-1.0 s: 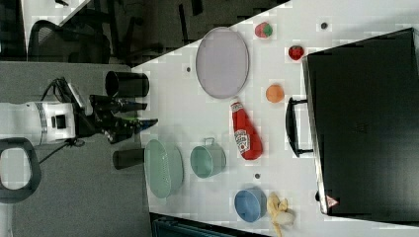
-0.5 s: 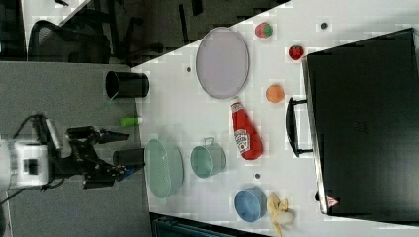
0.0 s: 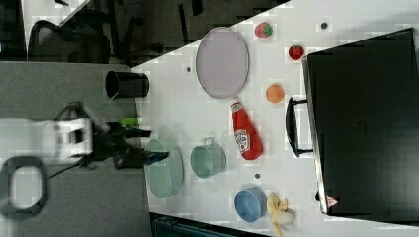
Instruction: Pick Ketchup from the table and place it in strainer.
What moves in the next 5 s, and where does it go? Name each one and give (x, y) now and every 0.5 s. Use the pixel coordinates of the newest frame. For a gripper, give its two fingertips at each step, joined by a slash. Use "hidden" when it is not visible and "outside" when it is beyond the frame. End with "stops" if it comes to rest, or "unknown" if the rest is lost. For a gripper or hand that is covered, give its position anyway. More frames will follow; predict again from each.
red ketchup bottle: (245, 132) (245, 132) (245, 131) (244, 130) (243, 128) (218, 125) (169, 120) (147, 137) (133, 160) (144, 164) (155, 167)
robot gripper: (151, 133)/(169, 155) (197, 139)/(208, 148) (227, 141)/(234, 143) (236, 138)/(242, 140) (244, 135)/(250, 137) (223, 132)/(230, 134) (175, 130)/(183, 131) (152, 147)/(160, 148) (137, 170)/(143, 170) (128, 155)/(137, 162) (118, 141)/(130, 155)

